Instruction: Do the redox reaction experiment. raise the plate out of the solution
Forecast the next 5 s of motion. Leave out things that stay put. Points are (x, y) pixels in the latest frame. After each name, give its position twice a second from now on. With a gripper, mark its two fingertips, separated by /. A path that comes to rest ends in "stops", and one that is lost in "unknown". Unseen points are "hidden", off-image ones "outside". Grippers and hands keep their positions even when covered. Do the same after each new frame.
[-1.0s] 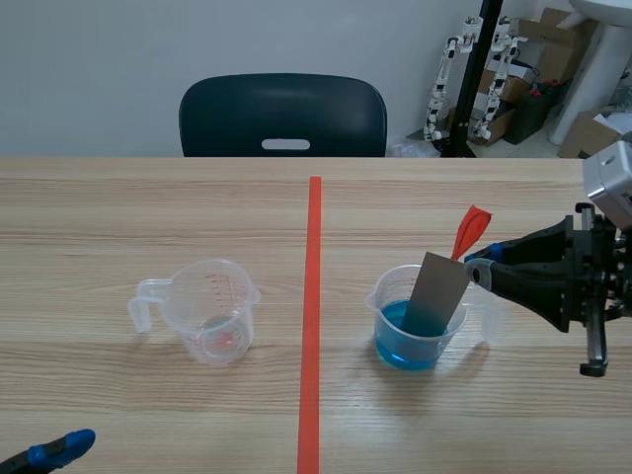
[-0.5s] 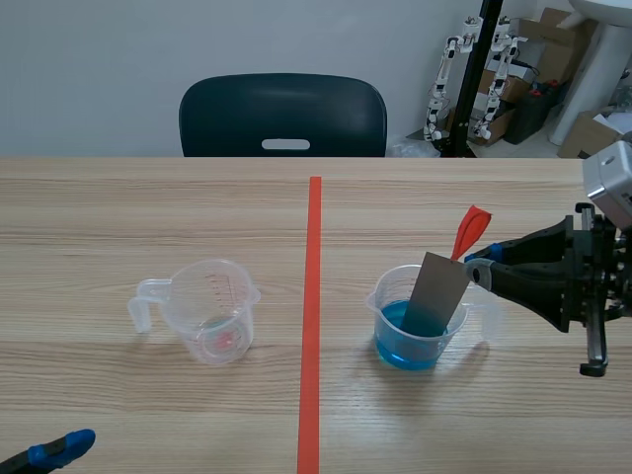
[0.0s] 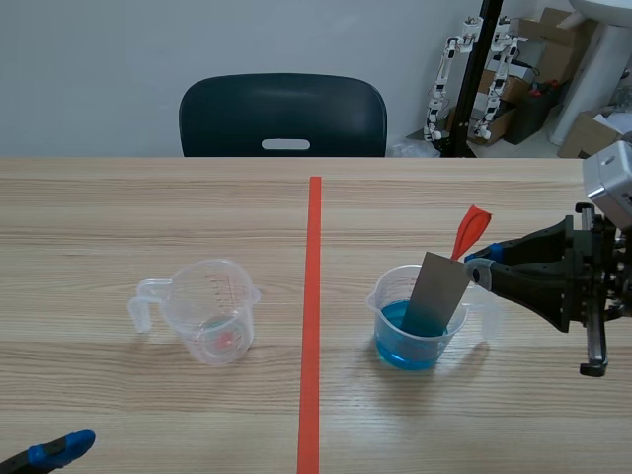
metal plate with red loop: (433, 301) (433, 301) (434, 297) (444, 277) (456, 228) (464, 174) (457, 159) (461, 167) stops
robot's left gripper: (91, 455)/outside (91, 455)/outside (91, 455)/outside (91, 455)/outside (91, 455)/outside (52, 466)/outside outside outside outside (81, 123)/(81, 123) (249, 160)/(249, 160)
robot's right gripper: (477, 261)/(477, 260) (477, 261)/(477, 260) (480, 255)/(480, 254) (495, 226)/(495, 226) (517, 153)/(517, 152) (526, 94)/(526, 93) (519, 68)/(519, 67) stops

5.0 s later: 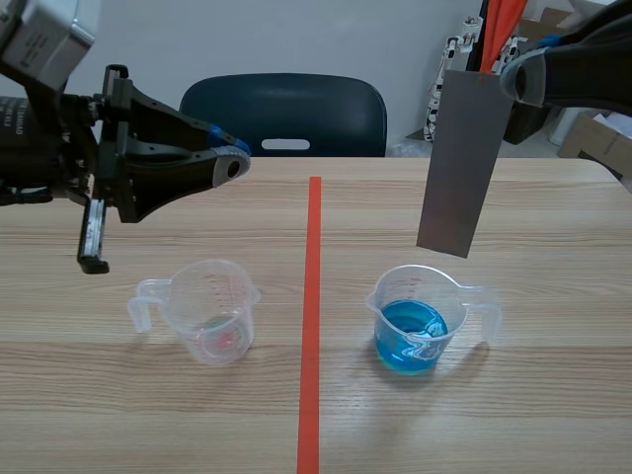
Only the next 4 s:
robot's left gripper: (249, 160)/(249, 160) (300, 187)/(300, 187) (333, 197)/(333, 197) (341, 210)/(341, 210) (353, 219)/(353, 219) stops

